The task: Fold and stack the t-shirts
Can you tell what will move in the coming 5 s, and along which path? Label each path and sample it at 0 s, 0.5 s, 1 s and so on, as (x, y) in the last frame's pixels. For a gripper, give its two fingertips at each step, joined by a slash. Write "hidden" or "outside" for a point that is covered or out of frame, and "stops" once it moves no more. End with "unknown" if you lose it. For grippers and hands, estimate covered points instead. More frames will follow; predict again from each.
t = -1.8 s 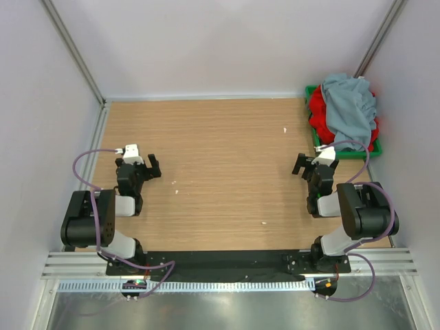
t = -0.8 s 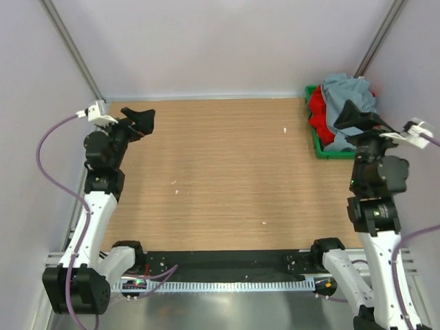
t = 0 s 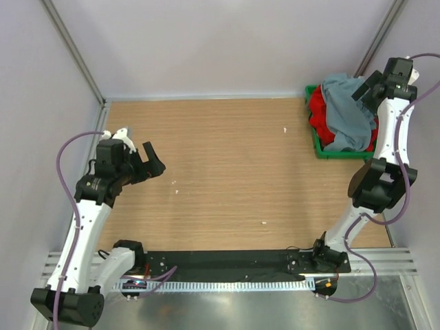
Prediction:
grey-blue t-shirt: (349, 112) (322, 123) (295, 134) (269, 148) (247, 162) (247, 162) (240, 161) (221, 179) (208, 195) stops
robot's left gripper: (141, 173)/(164, 166) (136, 174)/(160, 167) (131, 175)/(155, 166) (135, 179)/(158, 170) (183, 194)/(200, 191) (207, 193)/(222, 193) (216, 188)/(217, 188) (166, 180)/(169, 179) (160, 184)/(164, 184) (161, 179)/(164, 179) (161, 180)/(164, 180)
robot's right gripper: (357, 100)/(376, 115) (352, 105)/(352, 105) (275, 88)/(275, 88) (239, 157)/(263, 155) (256, 179)/(280, 180) (259, 187)/(283, 189) (261, 188)/(285, 190) (266, 183)/(289, 190) (248, 197)/(270, 202) (236, 133)/(258, 136) (235, 135)/(255, 135)

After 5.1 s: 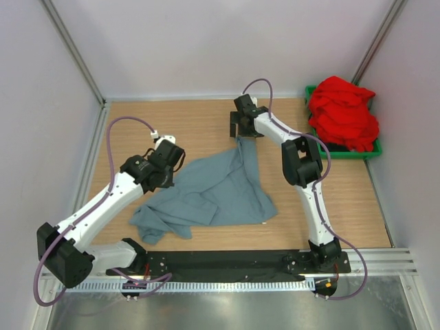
grey-blue t-shirt: (208, 195) (208, 195) (208, 195) (208, 195) (212, 195) (223, 197) (230, 198) (230, 198) (230, 198) (231, 196) (232, 194)
robot's left gripper: (161, 180)/(163, 180) (161, 180)/(163, 180) (161, 180)/(163, 180) (161, 180)/(162, 180) (164, 180)/(165, 180) (201, 200)/(206, 201) (205, 211)/(219, 213) (207, 214)/(222, 216) (215, 215)/(222, 217) (215, 206)/(215, 206) (180, 157)/(180, 157)
robot's right gripper: (235, 137)/(254, 136) (230, 137)/(250, 136) (229, 133)/(245, 131) (238, 136)/(238, 136) (282, 114)/(282, 114) (290, 170)/(291, 170) (289, 166)/(289, 166) (289, 167)/(289, 167) (289, 168)/(289, 168) (290, 169)/(290, 169) (305, 136)/(305, 136)

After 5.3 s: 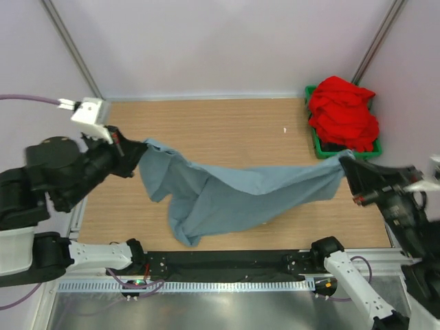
grey-blue t-shirt: (232, 192) (258, 187) (222, 179) (216, 182) stops
robot's left gripper: (148, 144)/(148, 144) (151, 110)/(151, 110) (148, 126)/(167, 118) (140, 105)/(164, 97) (163, 166)/(183, 159) (158, 165)/(178, 157) (160, 123)/(174, 116) (162, 124)/(176, 117) (161, 121)/(174, 115) (138, 112)/(153, 101) (130, 114)/(145, 99)
robot's right gripper: (343, 152)/(344, 152) (368, 106)/(368, 106) (284, 108)/(305, 113) (282, 118)/(306, 126) (263, 155)/(284, 160) (254, 141)/(272, 146) (251, 145)/(269, 152) (249, 145)/(266, 151) (245, 145)/(261, 151) stops

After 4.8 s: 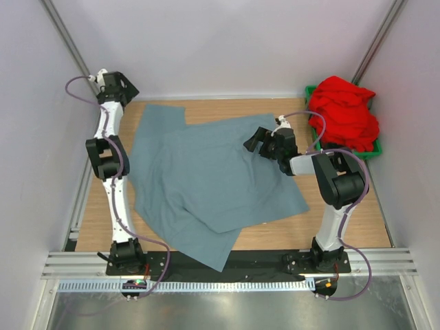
grey-blue t-shirt: (214, 179) (214, 181) (214, 181) (218, 170) (221, 162) (221, 162) (221, 162) (221, 162) (219, 162) stops
robot's left gripper: (121, 105)/(135, 92) (137, 149)/(154, 133) (141, 175)/(158, 160) (148, 156)/(166, 145) (151, 145)/(171, 136) (159, 186)/(184, 178) (176, 242)/(198, 237) (196, 239)/(196, 239) (175, 227)/(175, 227) (159, 227)/(160, 227) (158, 226)/(159, 226)
robot's right gripper: (245, 145)/(260, 150) (245, 157)/(262, 162) (232, 138)/(249, 142) (252, 127)/(268, 134) (257, 118)/(272, 126) (258, 120)/(278, 127) (276, 168)/(297, 177) (283, 179)/(304, 190) (285, 206)/(306, 219) (290, 202)/(309, 217) (296, 200)/(311, 213)

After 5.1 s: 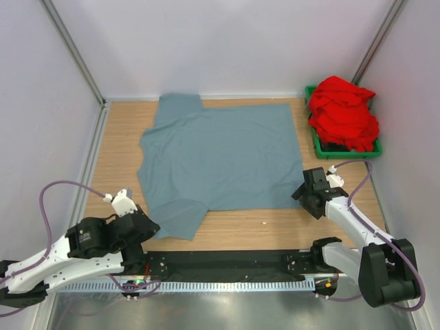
grey-blue t-shirt: (217, 162) (217, 164) (218, 166) (220, 159) (221, 152) (220, 150) stops
robot's left gripper: (158, 226)/(159, 226) (159, 228)/(160, 228) (162, 231)/(162, 231) (156, 193)/(156, 192) (158, 159)/(159, 159) (163, 146)/(163, 146) (164, 137)/(164, 137) (147, 133)/(167, 130) (134, 180)/(157, 167) (140, 192)/(158, 177) (142, 196)/(154, 184)
robot's right gripper: (297, 199)/(310, 211) (300, 202)/(301, 202) (304, 205)/(304, 205) (304, 186)/(304, 187) (302, 177)/(302, 177) (302, 170)/(302, 170) (300, 170)/(300, 170) (290, 147)/(308, 158) (295, 172)/(314, 185) (295, 177)/(310, 192) (295, 173)/(306, 184)

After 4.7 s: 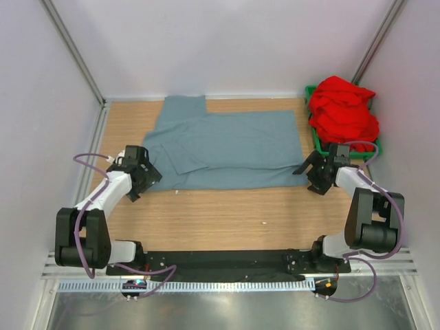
grey-blue t-shirt: (220, 148) (220, 148) (220, 152) (221, 159) stops
robot's left gripper: (140, 196)/(156, 181) (147, 189)/(149, 187) (145, 187)/(145, 187) (132, 205)/(150, 187) (132, 175)/(155, 163) (132, 184)/(156, 174) (132, 184)/(156, 173) (129, 182)/(153, 172) (119, 180)/(144, 169) stops
robot's right gripper: (294, 174)/(308, 188) (300, 179)/(303, 182) (305, 186)/(306, 186) (301, 187)/(316, 204) (296, 184)/(299, 186) (282, 184)/(282, 185) (282, 171)/(282, 171) (243, 154)/(254, 155) (190, 161)/(199, 158) (175, 183)/(184, 177) (177, 188)/(186, 182)

